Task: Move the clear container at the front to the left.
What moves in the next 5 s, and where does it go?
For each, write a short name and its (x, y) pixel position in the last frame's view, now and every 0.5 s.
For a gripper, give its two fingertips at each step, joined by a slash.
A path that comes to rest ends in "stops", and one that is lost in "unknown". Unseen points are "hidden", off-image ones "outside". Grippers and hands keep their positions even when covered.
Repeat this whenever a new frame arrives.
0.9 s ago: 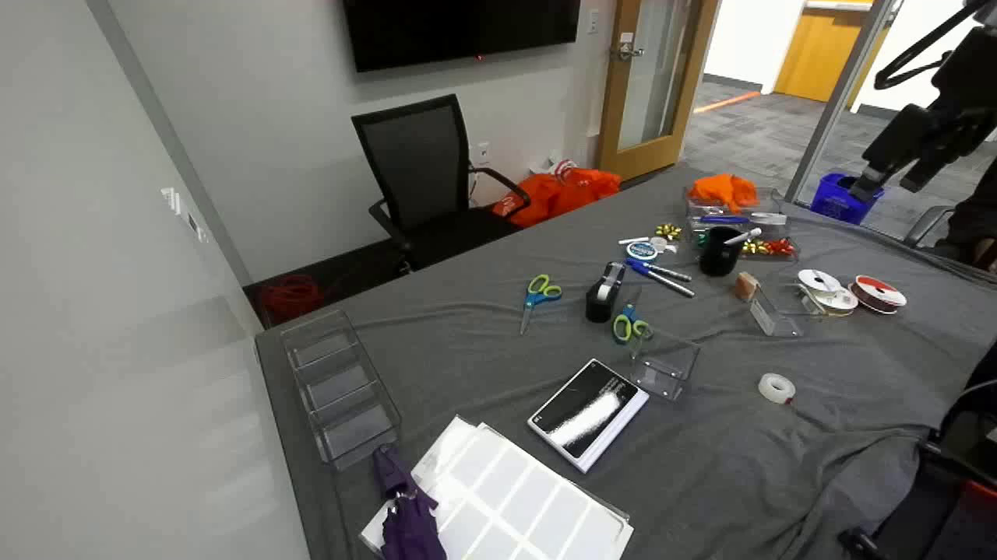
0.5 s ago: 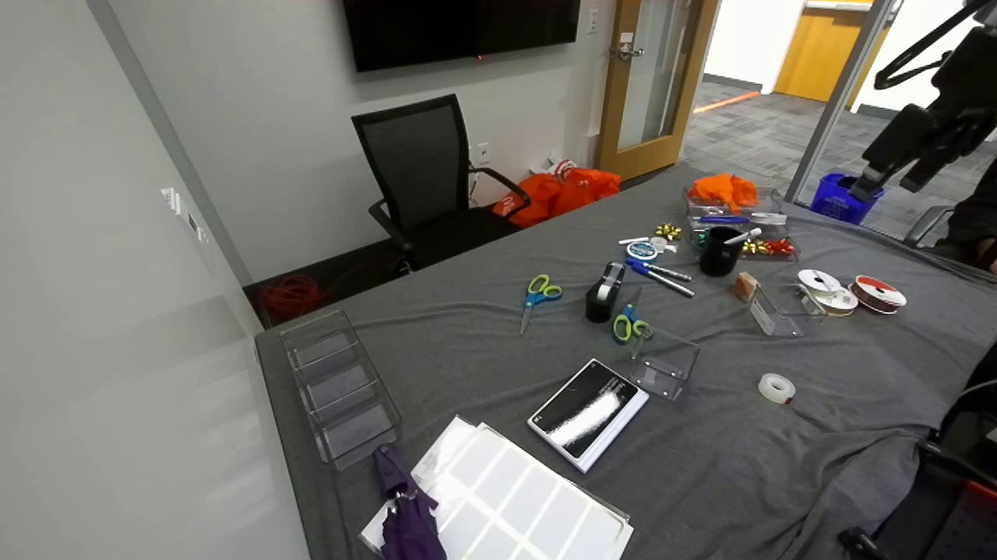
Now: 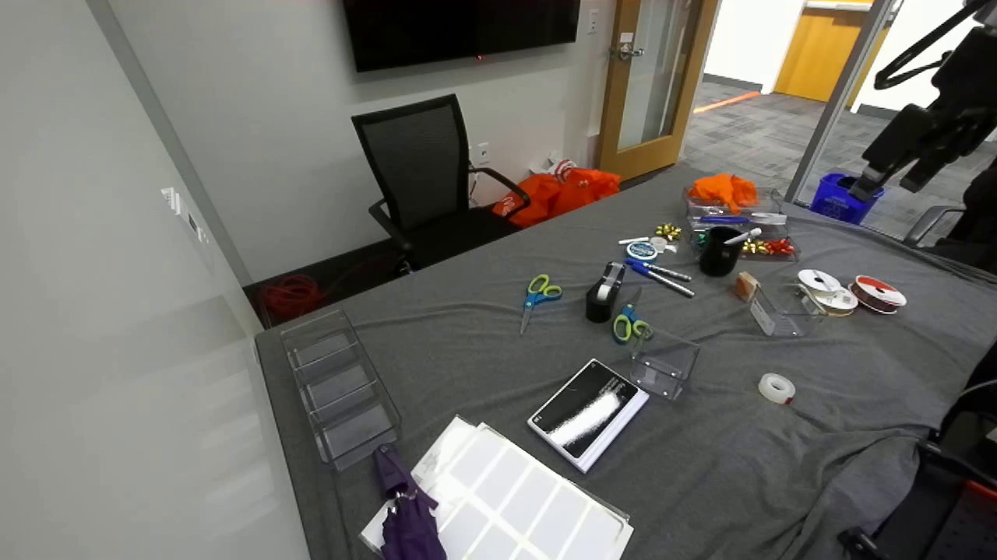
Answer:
clear plastic container: (784, 311) (784, 311) (784, 311) (784, 311) (784, 311) (784, 311) (784, 311) (784, 311) (786, 310) (776, 296) (767, 287)
gripper: (905, 183)/(860, 193) (896, 196)/(848, 205) (869, 228)/(817, 236) (844, 237)/(792, 242) (836, 247)/(784, 250) (808, 267)/(760, 266) (796, 289)/(752, 289) (783, 297)/(749, 298) (766, 303)/(756, 303) (748, 291)/(747, 291) (734, 270)/(732, 270)

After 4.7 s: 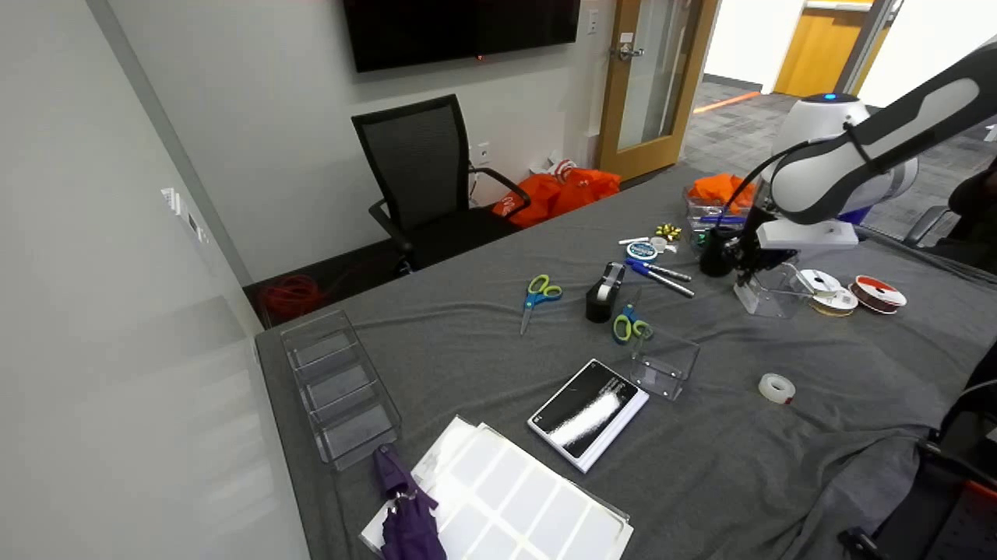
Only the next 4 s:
clear plastic container: (771, 289) (765, 286) (758, 284) (748, 316) (744, 361) (754, 388) (750, 393) (751, 408) (752, 411)
gripper: (743, 281)/(741, 281) (736, 272)/(735, 272) (730, 277)/(729, 277) (715, 317)/(714, 318) (714, 365)/(713, 366) (728, 399)/(728, 401) (722, 404)/(722, 405) (728, 417)/(727, 425) (739, 393)/(735, 426)

